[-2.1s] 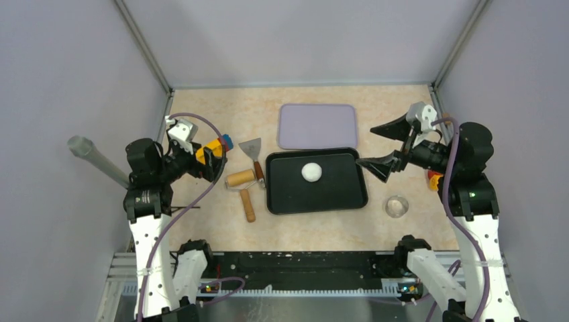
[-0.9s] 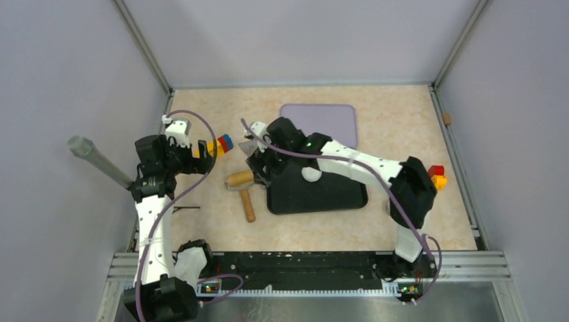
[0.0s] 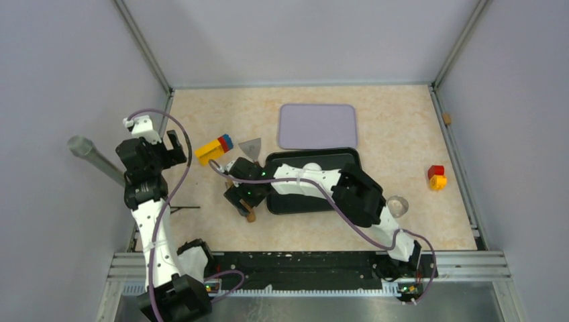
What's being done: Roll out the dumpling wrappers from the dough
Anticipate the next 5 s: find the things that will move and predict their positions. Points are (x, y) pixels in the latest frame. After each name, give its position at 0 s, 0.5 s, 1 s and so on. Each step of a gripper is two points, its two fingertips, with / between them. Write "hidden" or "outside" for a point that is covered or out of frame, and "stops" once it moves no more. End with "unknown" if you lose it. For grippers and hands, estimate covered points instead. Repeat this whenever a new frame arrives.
wooden dough roller: (240, 193) (239, 192) (235, 190) (260, 176) (292, 184) (301, 190) (301, 188) (300, 188) (300, 187) (296, 167) (292, 146)
robot's left gripper: (152, 151)/(180, 145) (152, 152)/(180, 145) (153, 152)/(181, 145) (166, 128)/(192, 128) (257, 98)/(272, 110) (293, 147)/(298, 159) (299, 166)/(300, 176) (299, 174)/(301, 181) (300, 179)/(300, 182) (300, 181)/(300, 181) (286, 146)/(286, 146)
robot's right gripper: (243, 214)/(256, 200) (245, 207)/(252, 199) (248, 198)/(250, 195) (268, 175)/(269, 170) (316, 182)/(315, 177) (324, 184)/(323, 179) (323, 180)/(321, 176) (323, 180)/(322, 176) (322, 180)/(321, 176) (322, 179)/(320, 175) (310, 156)/(317, 126)

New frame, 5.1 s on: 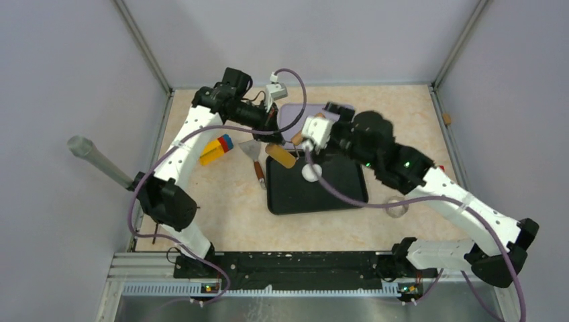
wooden dough roller: (292, 143) (295, 140) (301, 143) (306, 147) (306, 149) (305, 150) (317, 151) (323, 153) (322, 155) stops
robot's left gripper: (285, 142)/(285, 142) (284, 143)/(284, 143) (292, 144)/(292, 144) (297, 148)/(297, 148) (297, 149)/(297, 149) (296, 151)/(296, 151) (272, 121)/(286, 133) (270, 143)/(284, 150) (272, 154)/(278, 158) (267, 154)/(276, 160) (269, 160)/(270, 160)
robot's right gripper: (310, 141)/(323, 110) (339, 109)/(351, 87) (315, 145)/(314, 125) (307, 145)/(306, 131) (306, 149)/(305, 134) (308, 146)/(307, 142) (316, 146)/(318, 141) (318, 152)/(321, 147) (318, 152)/(322, 148) (317, 155)/(320, 151) (315, 156)/(318, 151)

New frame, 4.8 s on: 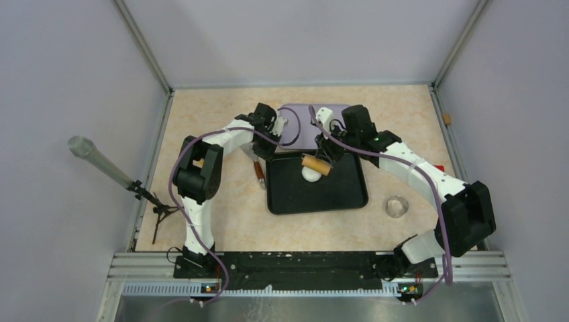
wooden dough roller: (322, 157) (320, 160) (320, 159) (318, 158) (316, 158) (316, 159) (315, 160) (314, 161) (314, 163) stops
robot's right gripper: (316, 155)/(319, 151) (314, 159)/(316, 154) (313, 156)/(315, 151) (309, 159)/(312, 154) (308, 160)/(311, 155) (309, 161)/(311, 156) (308, 163)/(310, 157) (308, 165)/(309, 160) (309, 168)/(310, 162) (310, 171)/(311, 165) (310, 173)/(311, 167)

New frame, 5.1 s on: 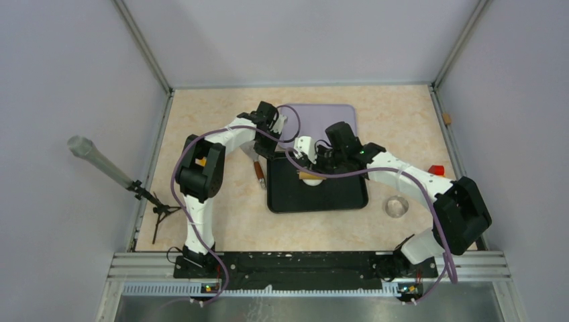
wooden dough roller: (314, 168) (314, 170) (315, 172) (316, 179) (323, 184) (328, 163) (326, 161) (324, 158) (321, 159) stops
robot's right gripper: (310, 173)/(311, 167) (311, 175)/(311, 169) (311, 177)/(312, 171) (313, 186)/(313, 180) (320, 192)/(321, 187) (320, 155)/(324, 152) (320, 153)/(324, 151) (318, 152)/(323, 150) (312, 154)/(316, 151) (310, 157)/(313, 154) (307, 161)/(310, 156)

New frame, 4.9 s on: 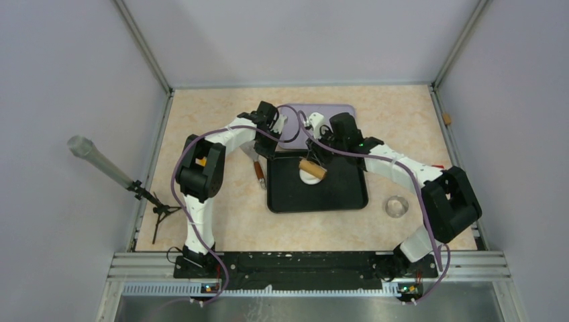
wooden dough roller: (317, 161) (315, 163) (314, 165) (313, 167) (312, 169) (312, 172) (314, 172) (317, 169) (319, 165) (320, 160) (316, 161)
robot's right gripper: (308, 160)/(311, 156) (305, 164)/(308, 159) (305, 168)/(307, 163) (305, 171)/(306, 165) (305, 174)/(306, 169) (305, 177)/(306, 171) (305, 193)/(306, 187) (315, 188)/(316, 184) (313, 156)/(317, 154) (318, 151)/(322, 150) (312, 153)/(317, 152)

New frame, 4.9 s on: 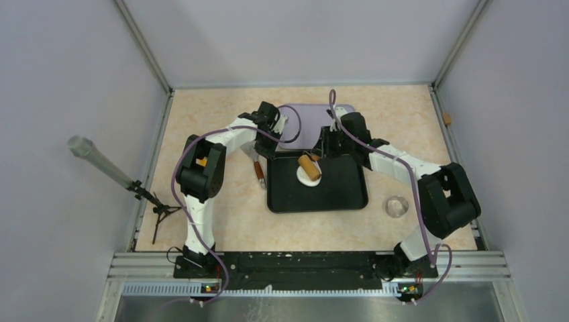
wooden dough roller: (317, 161) (310, 164) (310, 171) (315, 166) (318, 161) (315, 164) (311, 165) (310, 166) (309, 166) stops
robot's right gripper: (313, 152)/(318, 152) (306, 157)/(310, 156) (298, 170)/(301, 168) (314, 156)/(318, 155) (315, 154)/(319, 153) (310, 158)/(314, 157) (306, 160)/(310, 158) (305, 161)/(309, 159) (303, 162)/(307, 160) stops

